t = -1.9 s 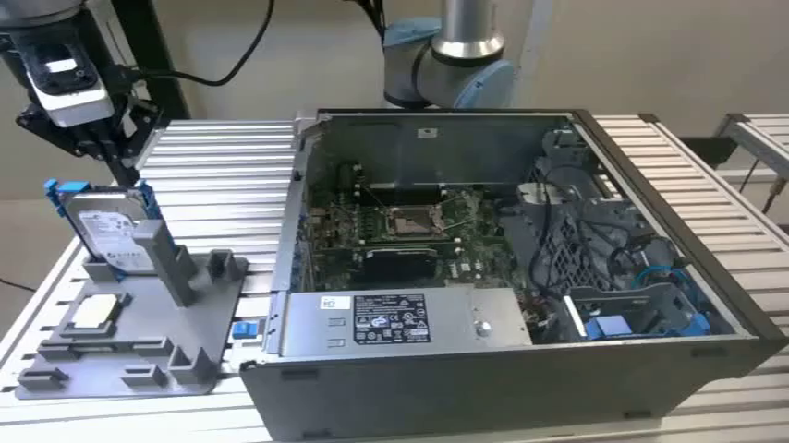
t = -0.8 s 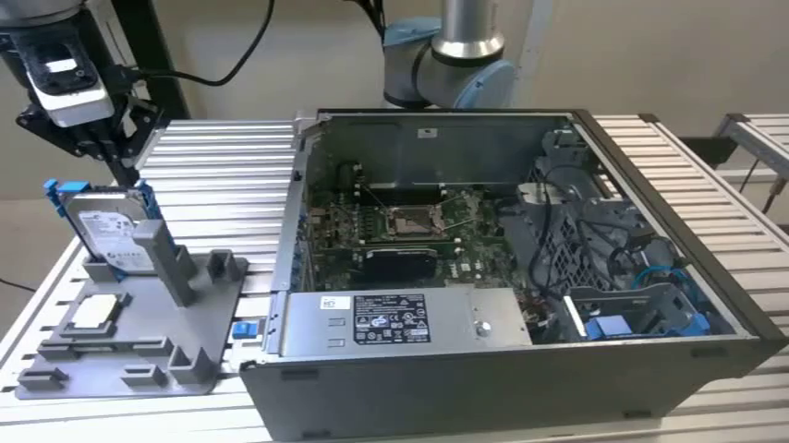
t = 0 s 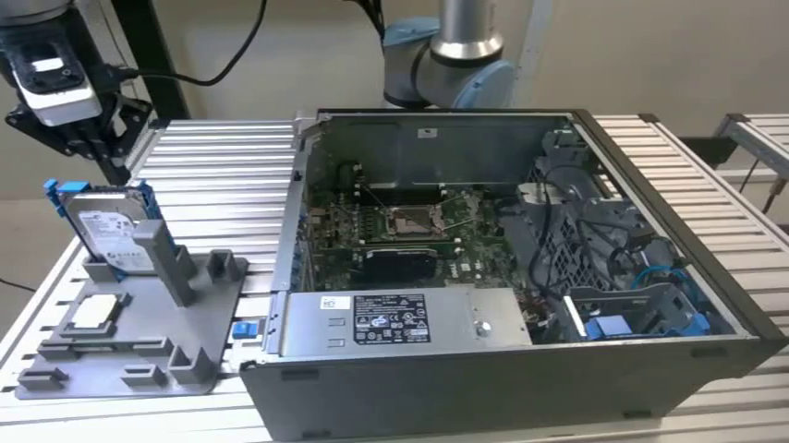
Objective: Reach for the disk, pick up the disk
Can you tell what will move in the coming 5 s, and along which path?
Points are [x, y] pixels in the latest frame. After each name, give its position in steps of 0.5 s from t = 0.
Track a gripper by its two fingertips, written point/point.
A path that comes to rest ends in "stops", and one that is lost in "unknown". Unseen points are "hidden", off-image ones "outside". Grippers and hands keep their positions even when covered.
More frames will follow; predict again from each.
gripper: [122, 188]/[122, 188] [109, 184]/[109, 184] [93, 181]/[93, 181] [75, 180]/[75, 180] [61, 180]/[61, 180] stops

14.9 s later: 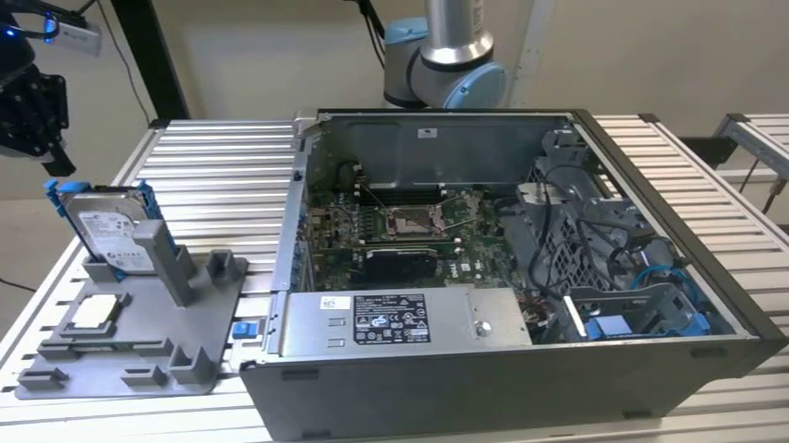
gripper: [63, 182]/[63, 182] [75, 151]/[36, 197] [75, 151]/[36, 197] [75, 151]/[36, 197] [75, 151]/[36, 197] [79, 155]/[39, 201] [82, 159]/[43, 206] [85, 163]/[46, 209] [87, 165]/[48, 212] [89, 168]/[50, 215] [91, 172]/[53, 218]

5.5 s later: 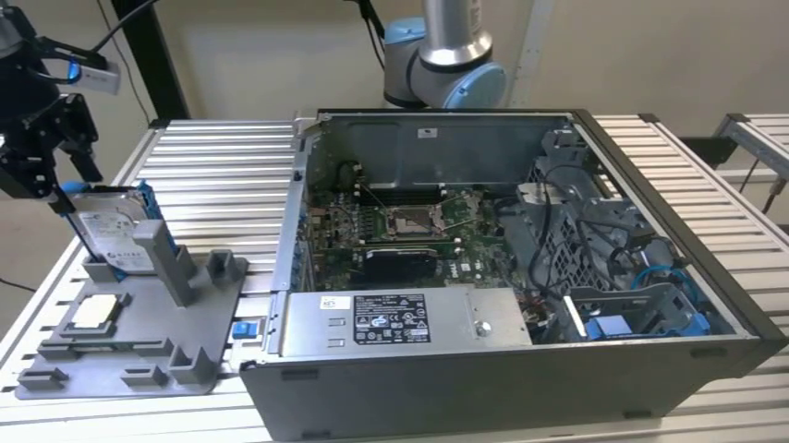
gripper: [94, 175]/[56, 222] [97, 179]/[60, 225] [101, 183]/[63, 230] [103, 188]/[67, 234] [106, 193]/[71, 239] [110, 197]/[75, 244] [112, 201]/[78, 247] stops

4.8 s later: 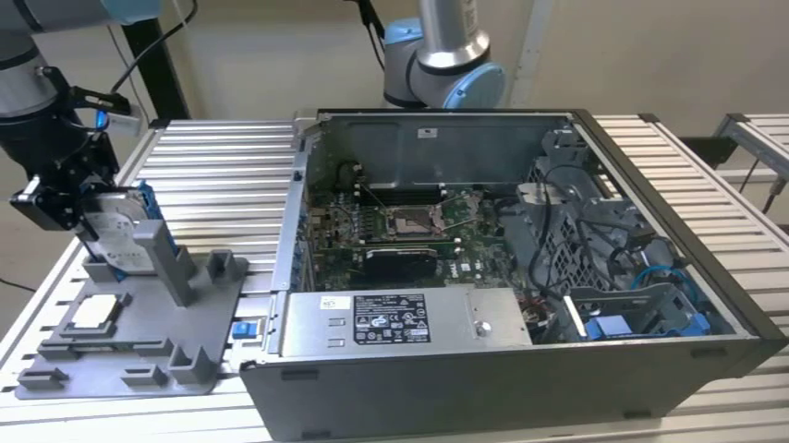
gripper: [116, 204]/[82, 251] [116, 204]/[83, 251] [105, 233]/[105, 233] [105, 233]/[105, 233] [105, 233]/[105, 233] [105, 233]/[105, 233] [105, 233]/[105, 233] [105, 233]/[105, 233] [105, 233]/[105, 233] [102, 229]/[102, 229] [99, 224]/[99, 224]

